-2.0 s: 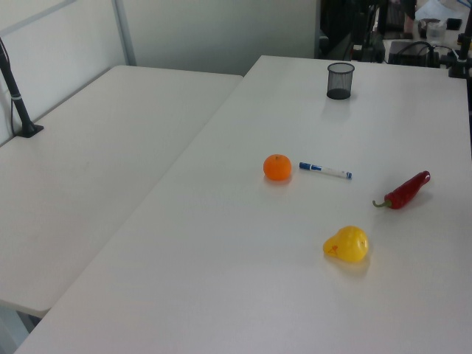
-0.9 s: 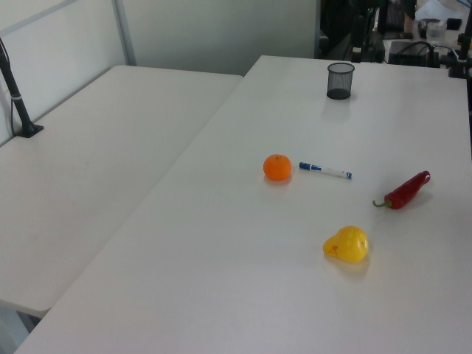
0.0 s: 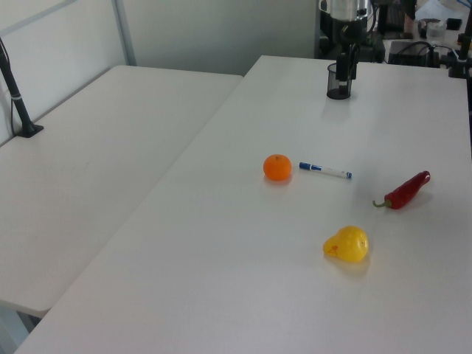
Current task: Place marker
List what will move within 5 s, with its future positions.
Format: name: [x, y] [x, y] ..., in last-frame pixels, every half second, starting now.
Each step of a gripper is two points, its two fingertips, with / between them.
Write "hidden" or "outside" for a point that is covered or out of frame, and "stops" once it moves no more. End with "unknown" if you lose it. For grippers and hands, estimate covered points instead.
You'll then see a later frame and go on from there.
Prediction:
blue and white marker: [325, 170] [325, 170] [325, 170] [325, 170] [326, 170] [327, 168] [326, 166] [322, 144] [333, 108] [355, 70] [371, 48]
gripper: [351, 80]/[343, 94] [344, 106]/[337, 121] [343, 128]/[336, 144] [333, 150]/[325, 167] [332, 158]/[323, 176] [325, 165]/[322, 171] [324, 165]/[322, 169] [320, 144]/[318, 147] [328, 109]/[325, 112] [351, 71]/[349, 73] [368, 47]/[366, 50]

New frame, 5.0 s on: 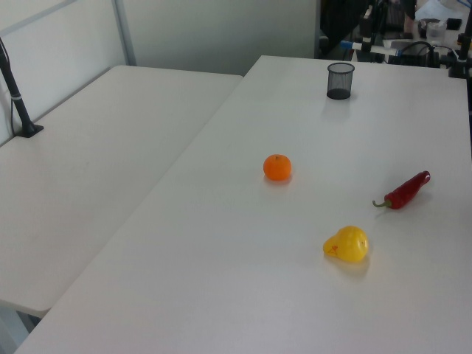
blue and white marker: [370, 49] [374, 32] [365, 32] [349, 31] [345, 39] [340, 43] [337, 58] [340, 71] [341, 77] stops
gripper: [367, 48]/[365, 50] [372, 31]/[369, 33] [362, 32]/[358, 33] [348, 29]/[345, 30] [344, 35]/[341, 37] [340, 40]/[337, 41] [335, 54]/[331, 56] [344, 51]/[326, 58] [345, 41]/[326, 49] [355, 28]/[334, 34] [370, 31]/[348, 37]

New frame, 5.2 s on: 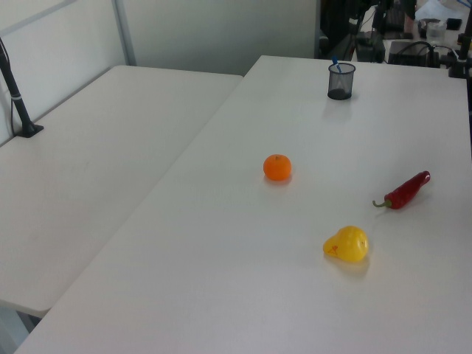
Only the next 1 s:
gripper: [374, 28]/[353, 34] [363, 39]/[348, 48] [355, 48]/[349, 59]

